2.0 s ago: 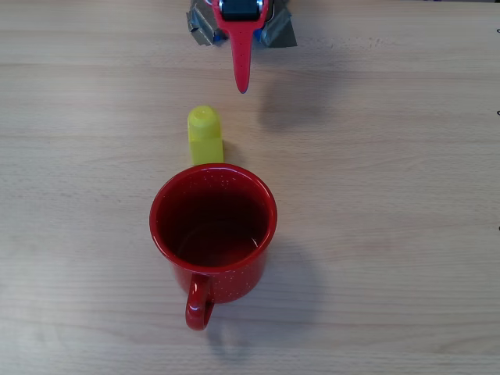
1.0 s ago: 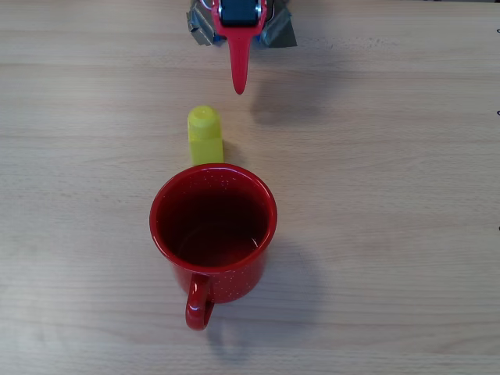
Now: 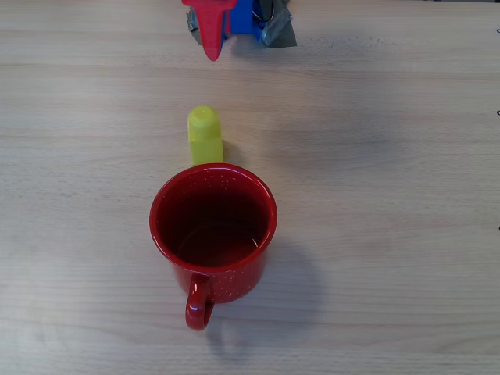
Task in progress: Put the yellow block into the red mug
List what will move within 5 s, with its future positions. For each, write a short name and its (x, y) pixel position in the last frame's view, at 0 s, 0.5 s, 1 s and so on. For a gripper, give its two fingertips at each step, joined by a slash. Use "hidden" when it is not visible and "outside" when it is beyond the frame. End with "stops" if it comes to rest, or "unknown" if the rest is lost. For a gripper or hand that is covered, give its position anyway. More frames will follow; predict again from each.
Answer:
yellow block: (205, 136) (205, 136) (205, 136) (205, 136) (205, 134) (205, 128) (205, 122) (207, 102) (209, 78) (212, 74) (219, 148)
red and blue gripper: (213, 59)/(216, 53) (184, 120)/(198, 73) (184, 143)/(195, 86) (193, 158)/(199, 102) (201, 161)/(204, 112) (203, 152)/(205, 115) (204, 144)/(205, 118) (205, 126)/(207, 103) (206, 107)/(209, 84) (208, 105)/(212, 82) (214, 177)/(217, 146)

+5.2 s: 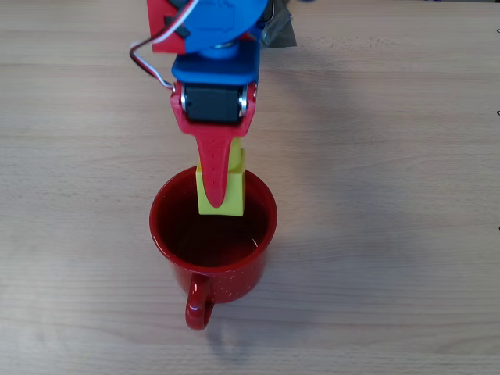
yellow block: (221, 177) (219, 216) (218, 252) stops
red and blue gripper: (216, 206)/(220, 172) (203, 237)/(218, 178) (183, 255)/(211, 187) (189, 237)/(211, 180) (200, 132)/(205, 130) (209, 62)/(213, 64) (222, 26)/(226, 31) (237, 54)/(240, 57) (242, 80)/(244, 81) (242, 83)/(243, 84) (242, 86)/(243, 87)

